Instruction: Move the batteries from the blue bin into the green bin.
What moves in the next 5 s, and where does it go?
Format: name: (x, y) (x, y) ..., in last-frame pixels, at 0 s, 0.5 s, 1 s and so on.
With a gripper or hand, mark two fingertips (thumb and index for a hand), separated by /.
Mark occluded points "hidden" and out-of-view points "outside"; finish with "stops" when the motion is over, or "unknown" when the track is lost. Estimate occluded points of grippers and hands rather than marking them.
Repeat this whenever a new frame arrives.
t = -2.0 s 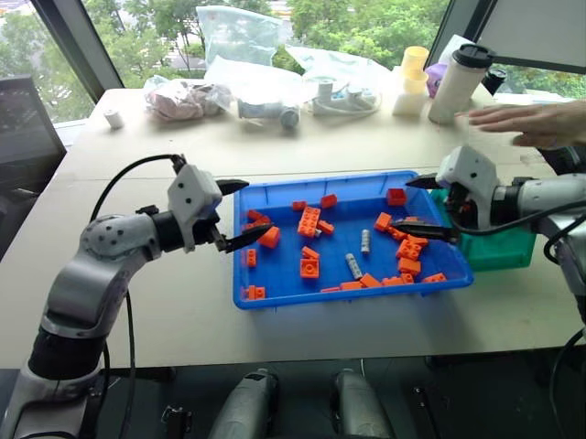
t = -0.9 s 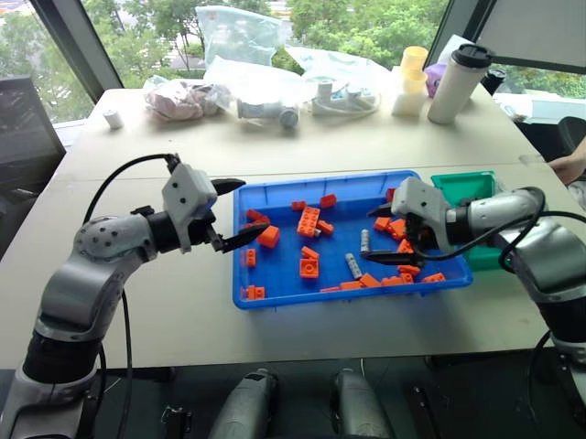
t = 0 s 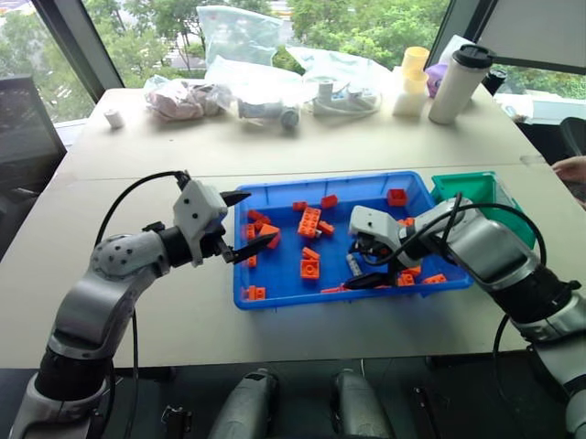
grey battery: (353, 266) (353, 266) (348, 259) (401, 181) (464, 196) (462, 211) (457, 213) stops
long orange brick: (309, 221) (309, 221) (309, 221) (310, 221) (305, 221) (303, 221) (303, 221) (303, 221) (299, 224) (276, 268) (267, 277)
left gripper: (252, 194)/(278, 233) (252, 194)/(278, 233) (252, 193)/(278, 232) (252, 191)/(278, 232) (259, 187)/(283, 226) (258, 185)/(283, 224) (246, 183)/(270, 223) (241, 185)/(267, 224) stops
right gripper: (349, 252)/(342, 285) (357, 247)/(353, 279) (354, 258)/(354, 268) (408, 184)/(405, 191) (487, 179)/(473, 198) (409, 169)/(390, 200) (330, 196)/(314, 225) (313, 212)/(297, 240) (309, 214)/(294, 238) (278, 247)/(276, 288) (280, 244)/(276, 285)
human hand: (563, 179)/(551, 166) (563, 180)/(551, 167) (562, 181)/(549, 167) outside outside (560, 174)/(548, 166) (555, 177)/(543, 165) (556, 180)/(543, 166) (556, 179)/(543, 165) (554, 178)/(539, 161) (556, 179)/(543, 164)

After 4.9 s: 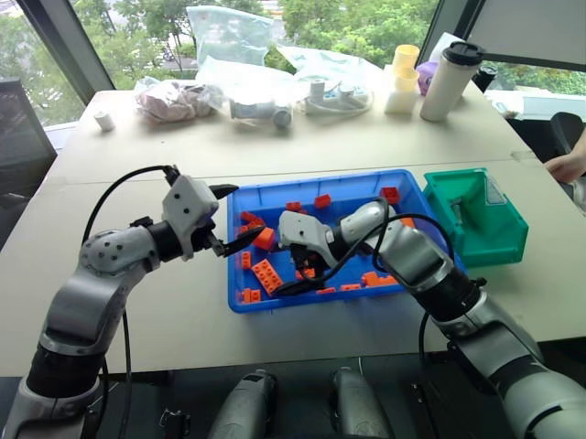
grey battery: hidden (301, 232) (295, 234) (294, 234) (294, 234) (294, 235) (372, 177) (449, 209) (475, 239) hidden hidden
grey battery: hidden (362, 241) (362, 241) (362, 241) (362, 241) (362, 241) (362, 241) (362, 241) (362, 241) (365, 241) (409, 211)
small orange brick: hidden (320, 227) hidden (334, 235) hidden hidden (334, 235) stops
small orange brick: hidden (304, 255) hidden (317, 244) stops
left gripper: (240, 187)/(266, 226) (241, 184)/(267, 223) (242, 182)/(268, 221) (241, 183)/(266, 222) (244, 185)/(271, 223) (237, 185)/(265, 222) (236, 185)/(265, 221) (254, 181)/(279, 219) stops
right gripper: (273, 251)/(271, 294) (309, 219)/(297, 251) (300, 231)/(292, 242) (323, 210)/(320, 215) (296, 222)/(281, 252) (293, 229)/(286, 240) (369, 173)/(363, 180) (454, 184)/(449, 197) (416, 178)/(392, 205) (376, 222)/(360, 250) (410, 206)/(400, 228)

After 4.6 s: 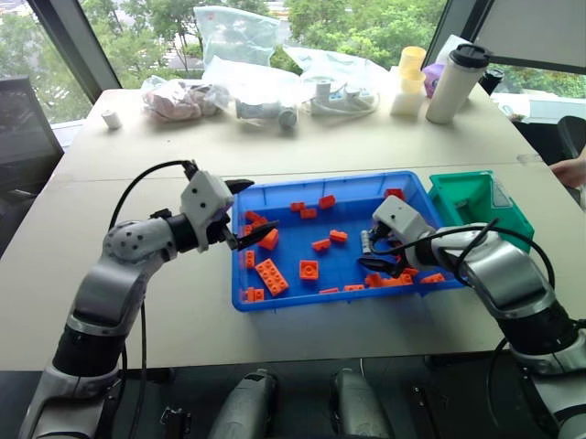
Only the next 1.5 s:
grey battery: (365, 241) (420, 203) (474, 165) (478, 204)
right gripper: (370, 234)/(357, 261) (419, 198)/(410, 220) (469, 163)/(464, 180) (479, 171)/(464, 191)

